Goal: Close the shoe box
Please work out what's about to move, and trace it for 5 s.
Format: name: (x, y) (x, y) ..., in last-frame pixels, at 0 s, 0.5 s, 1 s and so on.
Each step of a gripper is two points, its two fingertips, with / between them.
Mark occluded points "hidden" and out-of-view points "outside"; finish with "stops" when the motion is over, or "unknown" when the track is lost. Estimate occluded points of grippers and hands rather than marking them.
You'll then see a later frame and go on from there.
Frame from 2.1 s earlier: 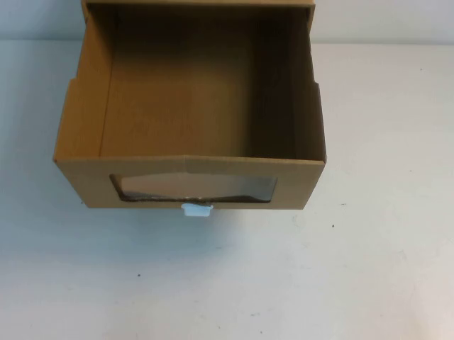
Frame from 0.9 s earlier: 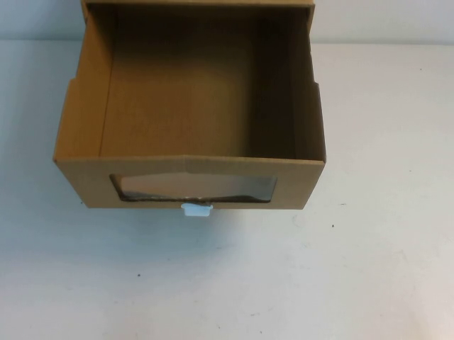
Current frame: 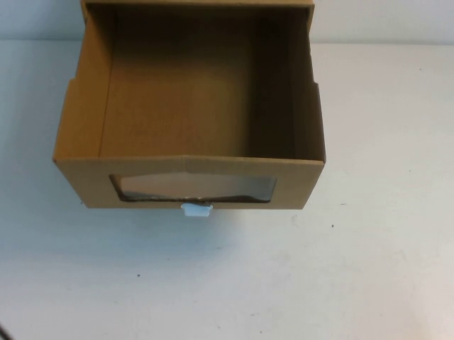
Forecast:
brown cardboard shoe box drawer: (193, 108) (193, 108) (193, 108) (193, 108) (193, 108) (193, 108) (193, 108) (193, 108) (194, 109) (195, 93) (196, 76)
right gripper: outside outside outside outside outside outside (447, 231)/(447, 245) (255, 197)/(260, 212) (175, 195)/(183, 210) (172, 154)/(179, 169) (168, 113)/(175, 127)

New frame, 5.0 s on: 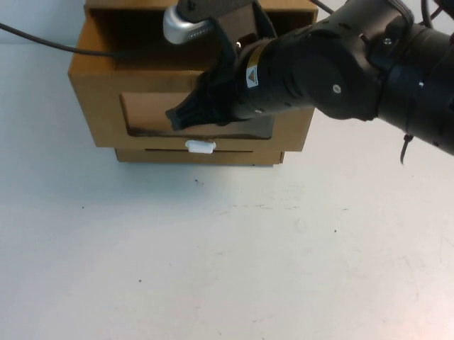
brown cardboard shoe box drawer: (196, 76) (197, 69) (198, 62) (198, 55) (199, 48) (200, 45) stops
right gripper: (168, 113)/(175, 127) (183, 84)/(188, 98) (197, 54)/(202, 69) (204, 32)/(208, 46) (200, 24)/(204, 37) (202, 22)/(205, 35) (208, 24)/(211, 38) (294, 50)/(297, 65) (399, 81)/(402, 98) outside outside

